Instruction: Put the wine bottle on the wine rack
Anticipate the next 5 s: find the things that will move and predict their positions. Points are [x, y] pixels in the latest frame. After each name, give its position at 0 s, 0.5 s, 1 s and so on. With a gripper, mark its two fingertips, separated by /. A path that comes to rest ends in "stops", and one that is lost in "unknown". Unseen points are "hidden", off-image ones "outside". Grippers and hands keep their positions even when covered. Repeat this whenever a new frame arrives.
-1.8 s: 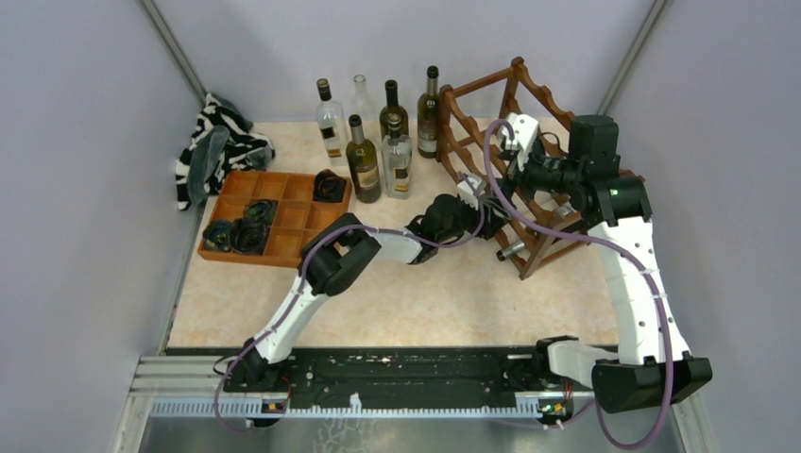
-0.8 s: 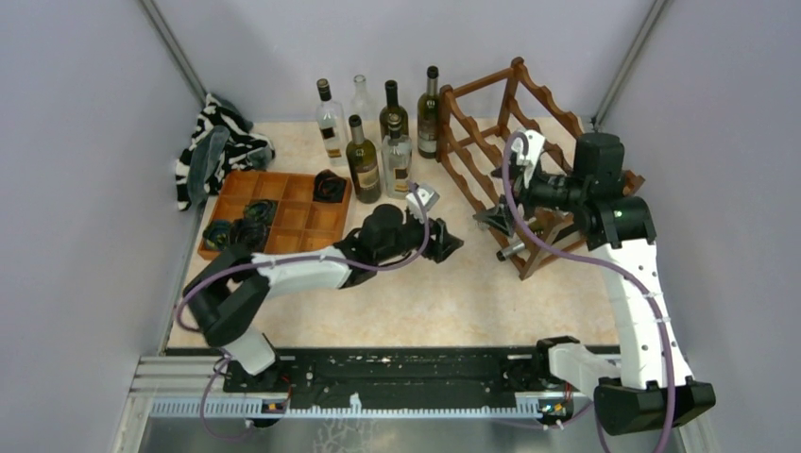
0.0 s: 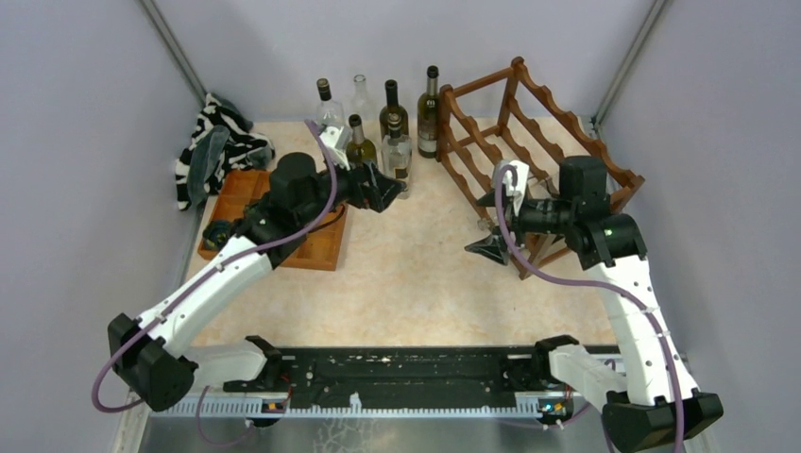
clear bottle with black and gold label: [397, 161] [397, 161] [397, 161] [397, 161] [397, 161] [409, 174] [413, 219] [416, 247] stops
robot's left gripper: [375, 172]/[403, 182] [358, 137]/[389, 145] [373, 118]/[403, 124] [379, 101]/[406, 109] [389, 120]/[405, 127] [408, 142]/[417, 148] [407, 185]/[415, 191] [407, 203]/[413, 210] [405, 210]/[410, 217] [408, 209]/[411, 217] [404, 201]/[407, 209]
robot's right gripper: [465, 245]/[475, 204] [458, 237]/[466, 199] [456, 224]/[466, 189] [457, 212]/[470, 178] [458, 209]/[471, 176] [460, 211]/[473, 179] [453, 228]/[460, 195] [440, 241]/[442, 206] [425, 258]/[426, 225] [418, 271]/[415, 239] [419, 281]/[413, 250]

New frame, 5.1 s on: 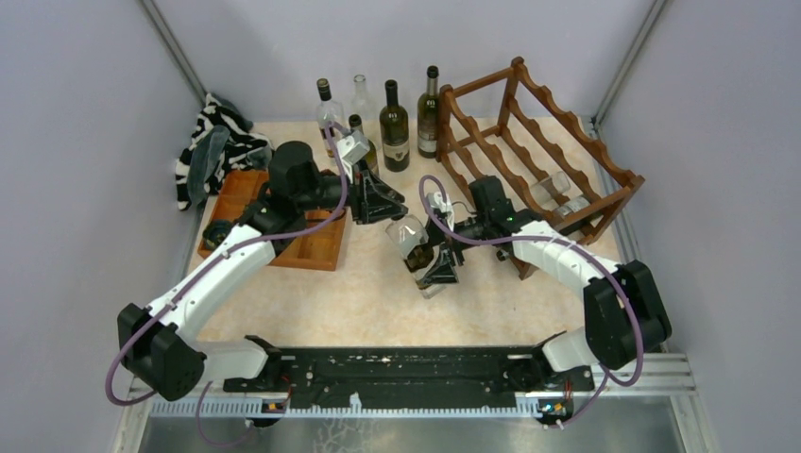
clear bottle with black and gold label: [414, 252] [414, 253] [414, 254] [414, 257] [414, 260] [416, 268] stops
robot's left gripper: [404, 199]/[406, 207] [405, 197]/[407, 205] [403, 199]/[404, 207] [375, 182]/[390, 204] [346, 193]/[370, 211] [344, 205]/[370, 220] [352, 226]/[375, 237] [356, 235]/[377, 245] [362, 245]/[381, 253] [363, 264]/[380, 268] [362, 295]/[376, 292]
robot's right gripper: [419, 282]/[413, 251] [417, 280]/[411, 252] [418, 280]/[413, 260] [428, 275]/[428, 254] [428, 269]/[428, 246] [437, 274]/[430, 251] [443, 275]/[430, 255] [442, 275]/[429, 255] [443, 274]/[423, 246] [437, 259]/[419, 225] [425, 253]/[420, 215]

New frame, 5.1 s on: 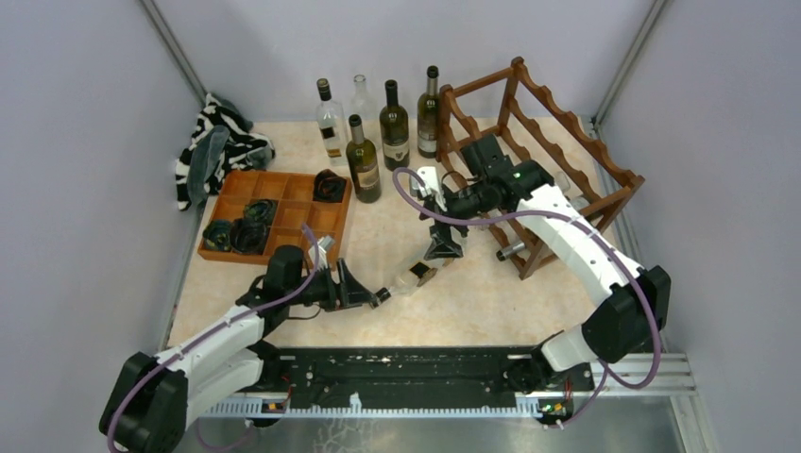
clear bottle with black and gold label: [419, 273] [419, 272] [419, 272] [419, 272] [419, 272] [419, 270] [421, 265] [425, 269] [433, 281] stops
robot's left gripper: [361, 302]/[375, 297] [367, 311]/[375, 305] [383, 314]/[390, 308] [393, 311]/[397, 304] [392, 307]/[397, 301] [390, 300]/[395, 294] [389, 290]/[396, 289] [390, 298]/[394, 298] [389, 293]/[392, 294] [393, 293]/[395, 292] [392, 314]/[398, 309]
robot's right gripper: [425, 256]/[421, 219] [429, 258]/[426, 222] [432, 260]/[429, 224] [434, 260]/[431, 224] stops

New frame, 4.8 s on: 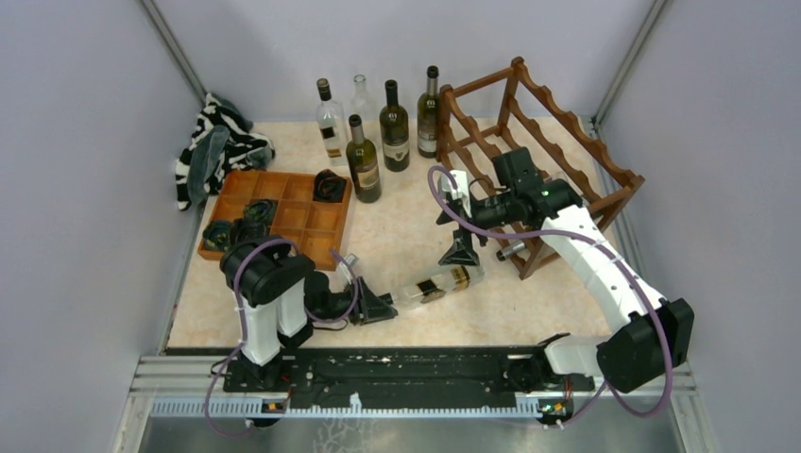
clear bottle with black and gold label: [433, 285] [433, 284] [433, 283] [433, 283] [433, 283] [432, 281] [435, 290] [436, 286] [443, 293] [438, 281] [429, 258]
robot's left gripper: [392, 314]/[397, 311] [382, 301]/[396, 301] [364, 294]/[386, 300] [370, 290]/[387, 309] [385, 291]/[392, 304] [391, 294]/[395, 303] [392, 308]/[396, 314] [394, 309]/[397, 310] [398, 299]/[399, 298] [394, 295]/[396, 293] [388, 275]/[390, 273]
robot's right gripper: [439, 260]/[438, 223] [440, 260]/[438, 223] [440, 260]/[439, 222] [442, 258]/[441, 220] [444, 258]/[443, 219] [444, 257]/[444, 219] [444, 257]/[443, 219] [445, 257]/[444, 219] [445, 238]/[446, 197] [445, 228]/[450, 189] [459, 190]/[477, 155]

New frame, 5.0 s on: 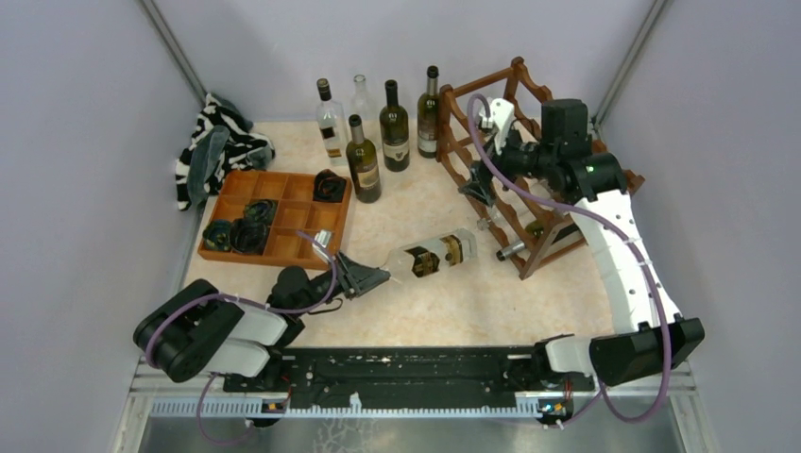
clear bottle with black and gold label: [428, 257] [429, 243] [433, 235] [434, 234] [433, 231] [435, 226] [438, 221] [444, 214] [457, 211] [471, 204] [486, 196]
robot's left gripper: [388, 275]/[390, 273] [392, 263]/[394, 260] [397, 255]/[400, 251] [400, 253]/[402, 249] [400, 249]/[403, 245] [403, 246]/[405, 242] [406, 242]/[408, 237] [410, 236]/[412, 231] [425, 232]/[427, 227] [445, 223]/[448, 219] [458, 213]/[461, 209]
robot's right gripper: [460, 187]/[479, 152] [489, 161]/[516, 138] [489, 171]/[507, 157] [499, 166]/[502, 164] [499, 166]/[501, 165] [501, 175]/[504, 173] stops

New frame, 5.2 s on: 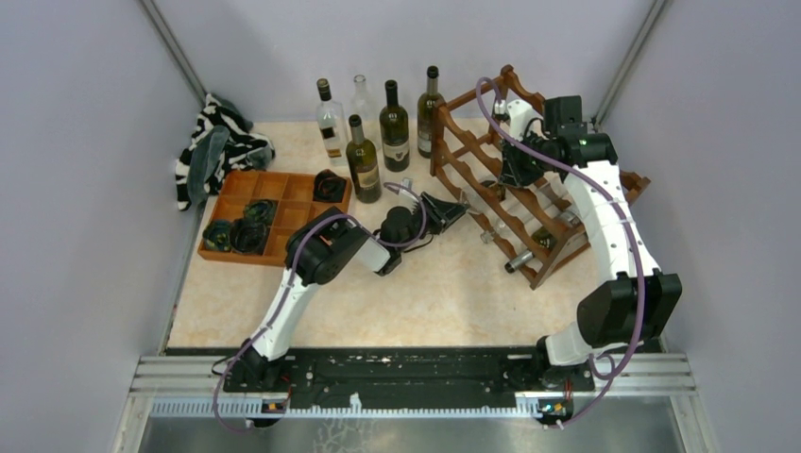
clear bottle with black and gold label: [494, 191] [497, 190] [499, 188] [502, 186] [504, 186] stops
robot's left gripper: [464, 209]/[466, 205] [469, 207]/[471, 202] [471, 206]/[473, 201] [474, 202]/[476, 197] [478, 203]/[480, 198] [481, 204]/[484, 200] [481, 201]/[487, 200] [483, 204]/[489, 204] [473, 204]/[484, 205] [464, 197]/[481, 199] [447, 205]/[460, 207]

